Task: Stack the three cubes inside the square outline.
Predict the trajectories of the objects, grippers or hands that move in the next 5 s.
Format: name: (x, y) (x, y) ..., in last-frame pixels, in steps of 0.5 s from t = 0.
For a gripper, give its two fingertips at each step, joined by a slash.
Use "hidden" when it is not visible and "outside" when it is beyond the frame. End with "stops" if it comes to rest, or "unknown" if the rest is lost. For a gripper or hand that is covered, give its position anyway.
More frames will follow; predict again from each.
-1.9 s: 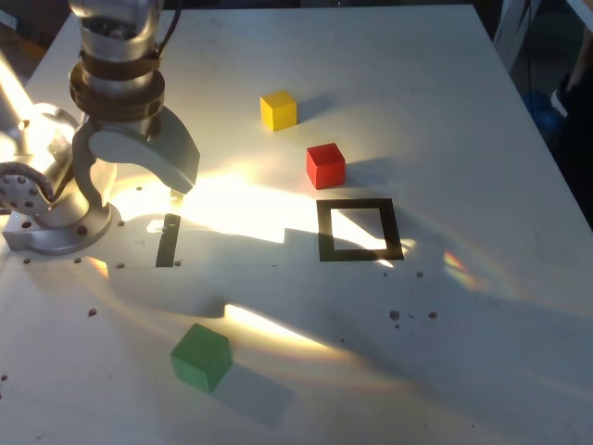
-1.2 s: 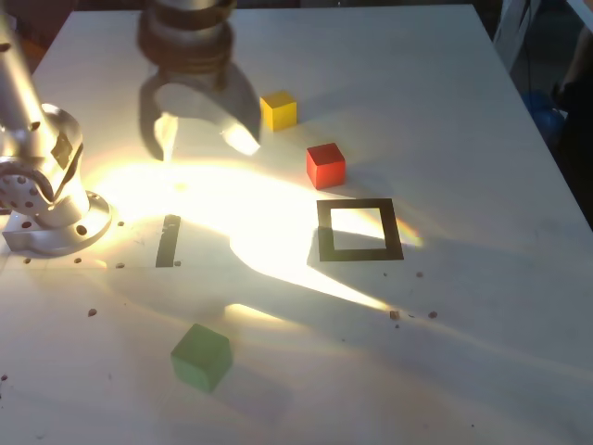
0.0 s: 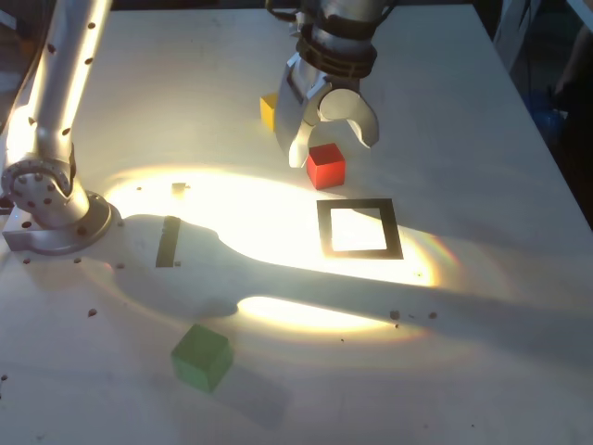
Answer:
red cube: (325, 166) (327, 166) (329, 166) (344, 179) (353, 201) (357, 215) stops
gripper: (351, 159)/(295, 156) (340, 174)/(297, 171) (328, 172)/(308, 171) (349, 179)/(327, 177) (357, 216)/(332, 212) (403, 227)/(334, 213) (381, 141)/(305, 134) (312, 78)/(250, 72) (309, 112)/(250, 101) (288, 120)/(256, 115) (280, 118)/(261, 115)

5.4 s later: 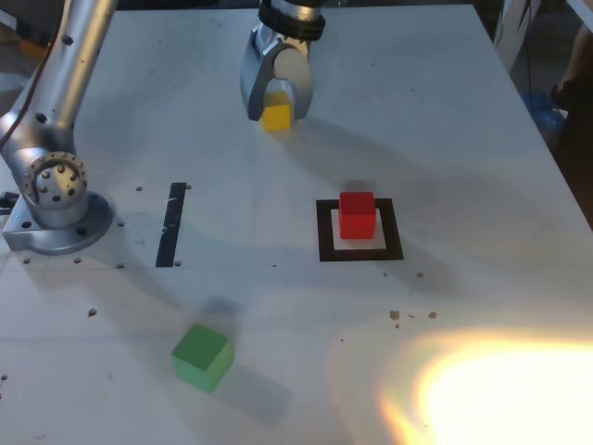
yellow cube: (276, 111) (324, 127) (354, 165) (358, 180) (356, 184) (357, 189) stops
gripper: (270, 116)/(260, 114) (330, 115)/(316, 114) (351, 176)/(336, 173) (356, 185)/(341, 182) (367, 194)/(338, 187) (386, 200)/(335, 188) (410, 204)/(333, 186) (331, 219)/(240, 182) (217, 365)/(141, 298) (226, 399)/(161, 352) (213, 368)/(181, 348)

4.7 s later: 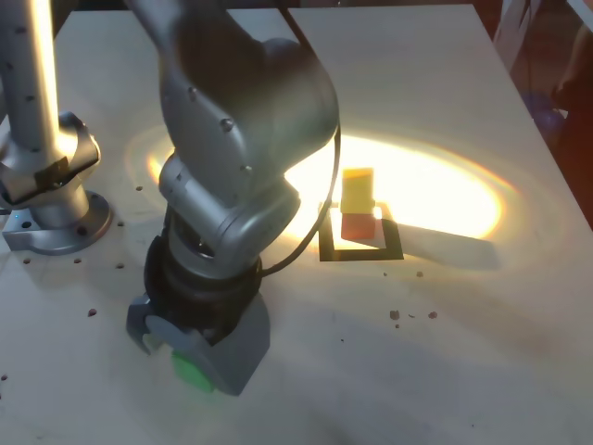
green cube: (201, 358) (201, 358) (214, 332) (278, 230) (351, 144) (345, 150) (351, 154) (356, 162) (360, 165) stops
gripper: (218, 367)/(176, 340) (212, 376)/(180, 354) (199, 376)/(180, 362) (277, 242)/(257, 232) (350, 142)/(333, 139) (340, 161)/(324, 157) (356, 163)/(334, 158) (379, 184)/(334, 172) (412, 182)/(331, 160) (369, 162)/(284, 138) (287, 160)/(199, 145)

